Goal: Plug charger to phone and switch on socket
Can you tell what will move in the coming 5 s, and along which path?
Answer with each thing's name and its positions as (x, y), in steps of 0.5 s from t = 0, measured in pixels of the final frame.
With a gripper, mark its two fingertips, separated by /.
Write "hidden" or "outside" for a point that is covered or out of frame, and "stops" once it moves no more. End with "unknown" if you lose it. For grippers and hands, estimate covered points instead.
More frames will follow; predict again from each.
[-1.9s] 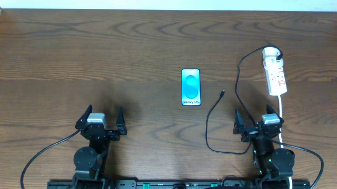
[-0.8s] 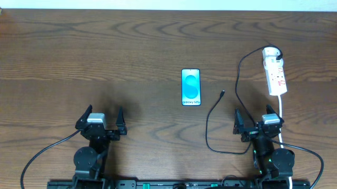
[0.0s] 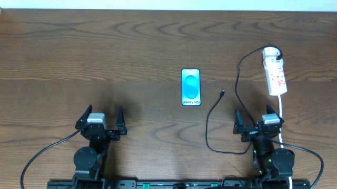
robot's left gripper: (92, 107)/(120, 108) (92, 107)/(120, 108) (88, 101)/(117, 103) (75, 90)/(110, 92) (99, 52)/(129, 58) (134, 46)/(160, 47) (165, 62)/(190, 63) (170, 72)/(195, 71) (179, 82)/(202, 82) (180, 87)/(203, 86) (180, 86)/(202, 86)

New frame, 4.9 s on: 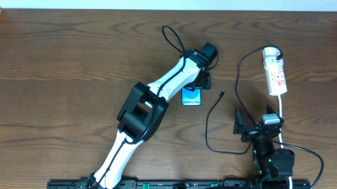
blue-screen Galaxy phone: (191, 87) (191, 87) (191, 87) (191, 87) (190, 87) (190, 87) (186, 86) (183, 83) (186, 77) (183, 62) (174, 54)
robot's left gripper: (180, 86)/(202, 86) (181, 84)/(202, 86) (179, 85)/(202, 88) (181, 86)/(200, 88) (181, 86)/(200, 88) (181, 86)/(199, 88) (180, 86)/(198, 88) (172, 81)/(190, 81) (181, 81)/(199, 77) (178, 65)/(186, 50) (168, 56)/(171, 38)

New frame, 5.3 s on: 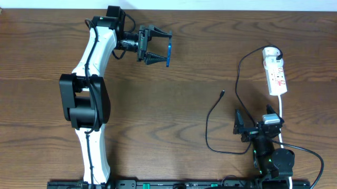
robot's right gripper: (237, 110)/(265, 106) (237, 110)/(265, 106) (237, 110)/(265, 106) (241, 106)/(272, 98) (249, 91)/(284, 82) (216, 62)/(237, 33) (181, 35)/(204, 28) (173, 38)/(202, 30) (166, 46)/(193, 44) (161, 52)/(187, 52) (162, 50)/(180, 50)

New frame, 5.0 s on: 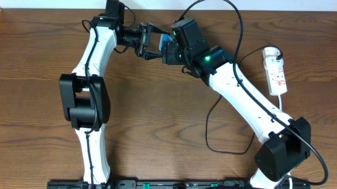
blue-screen Galaxy phone: (167, 45) (167, 44) (168, 43) (168, 43) (168, 41) (168, 41) (168, 41) (173, 36) (178, 32) (181, 29) (177, 29)
robot's left gripper: (164, 52)/(168, 34) (166, 50)/(170, 32) (166, 50)/(171, 33) (166, 50)/(171, 33) (167, 50)/(172, 33) (167, 50)/(172, 32) (167, 50)/(172, 32) (168, 46)/(174, 23) (168, 43)/(172, 18) (171, 38)/(173, 13) (171, 34)/(173, 17)
robot's right gripper: (162, 50)/(180, 50) (164, 47)/(179, 48) (165, 47)/(179, 48) (166, 46)/(176, 47) (168, 45)/(173, 46) (170, 45)/(171, 45) (171, 45)/(171, 45) (182, 39)/(182, 39) (188, 26)/(188, 26) (181, 29)/(181, 29) (178, 31)/(178, 31)

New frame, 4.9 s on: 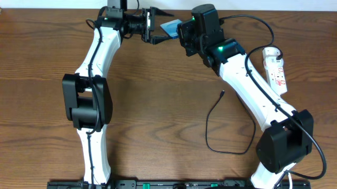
blue-screen Galaxy phone: (178, 29) (175, 29) (175, 28) (174, 27) (170, 26) (166, 27) (162, 29) (161, 31) stops
robot's left gripper: (171, 35)/(173, 16) (171, 31)/(172, 19) (171, 29)/(172, 21) (171, 26)/(172, 24) (171, 25)/(171, 24) (161, 22)/(162, 22) (160, 25)/(160, 24) (160, 27)/(160, 26) stops
robot's right gripper: (179, 30)/(179, 30) (175, 31)/(175, 31) (175, 30)/(175, 30) (175, 27)/(175, 29) (174, 17)/(177, 36) (212, 20)/(223, 41) (222, 74)/(244, 88) (217, 94)/(239, 105) (217, 93)/(231, 101) (214, 92)/(227, 100) (215, 97)/(226, 105)

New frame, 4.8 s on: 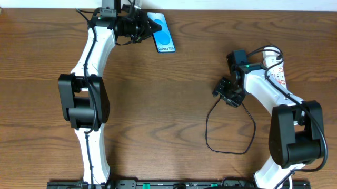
blue-screen Galaxy phone: (161, 33) (161, 33) (161, 33) (161, 33) (163, 28) (167, 21) (171, 15) (174, 14) (179, 15) (181, 16) (182, 16)
black charging cable: (238, 103) (238, 103) (238, 103) (238, 103) (237, 103) (232, 99) (222, 91) (219, 87) (217, 84) stops
robot's left gripper: (160, 28)/(160, 27) (160, 28)/(160, 27) (160, 28)/(160, 27) (160, 28)/(160, 27) (160, 27)/(160, 27) (168, 12)/(168, 12) (171, 4)/(171, 4) (175, 5)/(175, 5) (178, 5)/(178, 4) (181, 6)/(181, 6) (181, 6)/(181, 6)
robot's right gripper: (215, 95)/(226, 103) (218, 98)/(223, 102) (217, 97)/(222, 101) (218, 98)/(221, 100) (218, 98)/(218, 98) (203, 89)/(203, 89) (186, 68)/(186, 68) (182, 62)/(182, 62) (183, 54)/(183, 54) (185, 53)/(185, 53) (185, 51)/(185, 51)

